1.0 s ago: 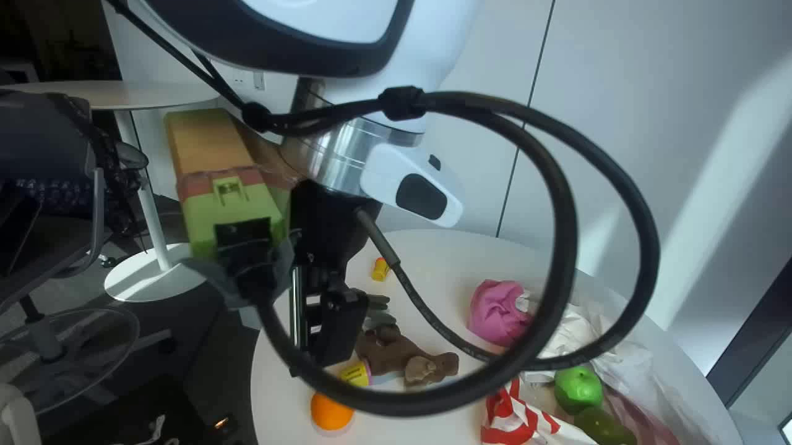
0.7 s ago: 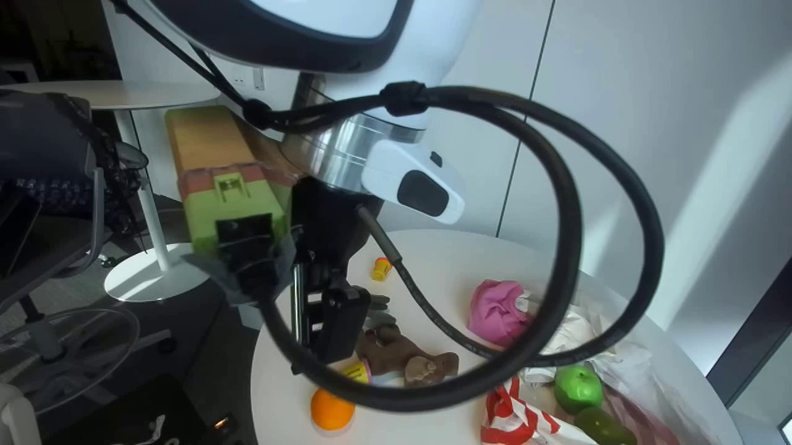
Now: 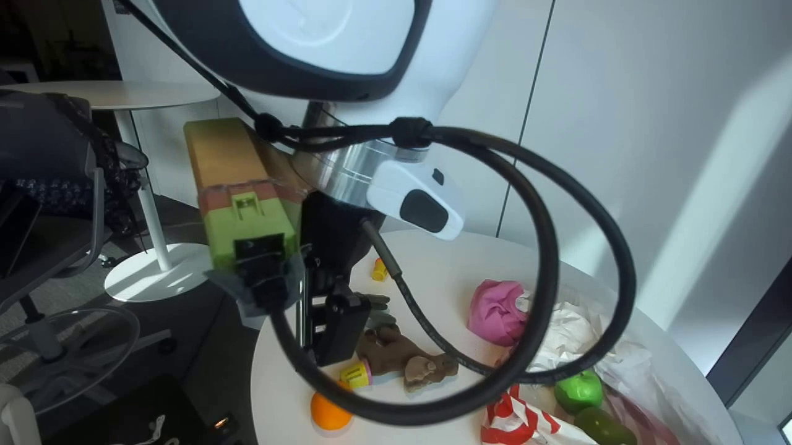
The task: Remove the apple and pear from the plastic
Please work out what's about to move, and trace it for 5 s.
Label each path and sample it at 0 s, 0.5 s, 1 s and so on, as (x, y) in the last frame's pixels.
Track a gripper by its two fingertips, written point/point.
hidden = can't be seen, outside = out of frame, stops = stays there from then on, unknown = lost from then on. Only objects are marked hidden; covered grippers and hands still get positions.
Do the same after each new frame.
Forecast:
green apple: (578, 388) (578, 388) (578, 388) (578, 388) (578, 388) hidden hidden (529, 353) (461, 328) (450, 331) (452, 333)
gripper: (309, 366)/(282, 296) (380, 362)/(358, 305) (477, 353)/(446, 311) (552, 380)/(516, 341) (591, 406)/(552, 367) (587, 410)/(554, 381) (601, 405)/(567, 376) (539, 373)/(505, 344) (471, 342)/(440, 326) (465, 344)/(429, 328) (517, 329)/(479, 306)

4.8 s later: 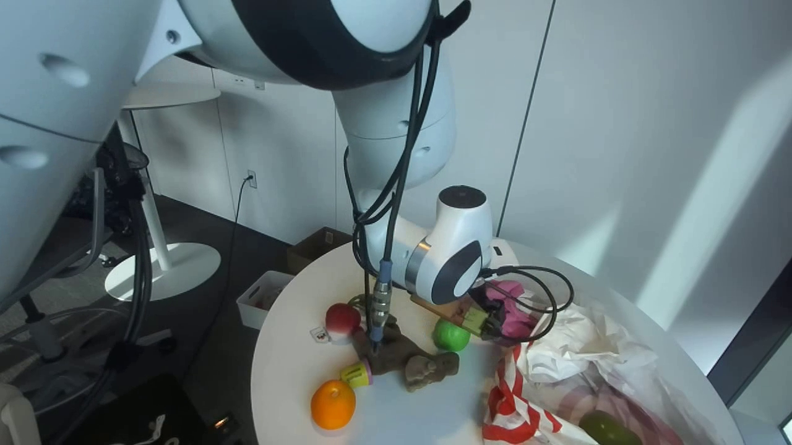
dark green pear: (606, 430) (606, 430) (606, 430) hidden hidden (622, 414) (560, 374) (493, 351) (463, 355) stops
gripper: (485, 329)/(449, 311) (582, 360)/(539, 325) (594, 411)/(553, 369) (625, 433)/(582, 389) outside/(592, 405) (640, 437)/(607, 404) (587, 370)/(556, 345) (499, 345)/(472, 324) (474, 361)/(448, 342) (488, 370)/(451, 344) (482, 365)/(442, 335)

